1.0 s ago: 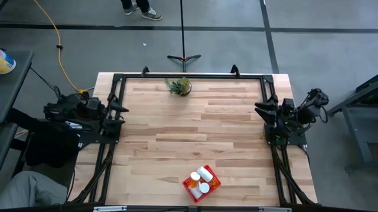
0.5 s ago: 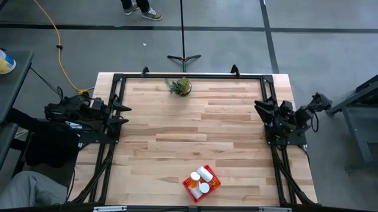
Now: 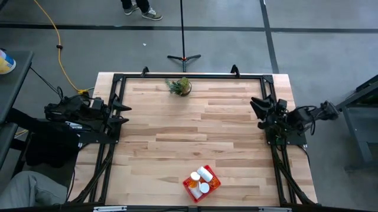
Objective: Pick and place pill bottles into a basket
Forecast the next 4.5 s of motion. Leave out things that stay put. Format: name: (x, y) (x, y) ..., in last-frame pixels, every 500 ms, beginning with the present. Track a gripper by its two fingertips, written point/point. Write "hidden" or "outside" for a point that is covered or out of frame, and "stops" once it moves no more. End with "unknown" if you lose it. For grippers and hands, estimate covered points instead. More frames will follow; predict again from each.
robot's left gripper: (132, 109)/(129, 120) (133, 110)/(130, 121) (136, 113)/(134, 123) (140, 114)/(139, 127) (146, 120)/(144, 132) (148, 119)/(146, 131) (152, 122)/(149, 133) (154, 126)/(152, 135) stops
robot's right gripper: (250, 102)/(251, 98) (241, 105)/(242, 101) (237, 115)/(237, 111) (237, 118)/(237, 114) (237, 118)/(236, 114) (236, 119)/(236, 115) (236, 122)/(237, 119) (236, 120)/(237, 117) stops

